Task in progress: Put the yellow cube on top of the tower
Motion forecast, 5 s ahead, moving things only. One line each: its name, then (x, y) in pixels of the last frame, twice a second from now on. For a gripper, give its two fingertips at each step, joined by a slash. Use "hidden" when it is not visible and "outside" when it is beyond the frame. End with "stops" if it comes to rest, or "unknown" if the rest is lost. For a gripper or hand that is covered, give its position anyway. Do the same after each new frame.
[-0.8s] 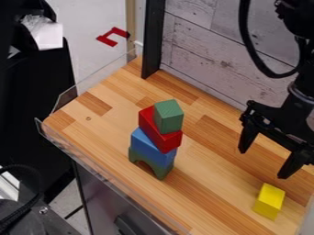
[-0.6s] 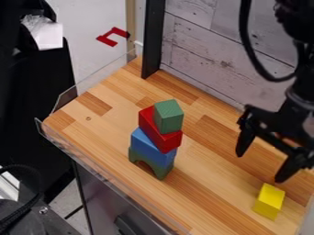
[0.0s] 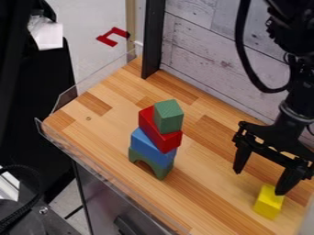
yellow cube: (269, 201) (269, 201) (269, 201) (268, 201) (265, 182) (263, 158) (260, 133) (230, 108) (210, 88) (193, 90) (178, 99)
black robot gripper: (237, 172)/(279, 194) (243, 179)/(287, 197) (244, 184)/(288, 200) (244, 189)/(287, 206) (243, 174)/(284, 189) (243, 153)/(280, 165) (242, 132)/(277, 142) (213, 107)/(247, 111) (193, 89)/(227, 89) (177, 91)/(210, 89) (163, 101)/(196, 96)

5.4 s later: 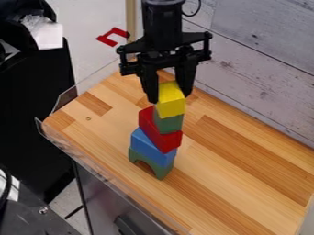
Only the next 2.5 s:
black robot gripper: (154, 103)/(186, 96) (154, 105)/(188, 99) (151, 106)/(193, 99) (156, 90)/(205, 88) (168, 63)/(223, 68) (229, 98)/(287, 112)

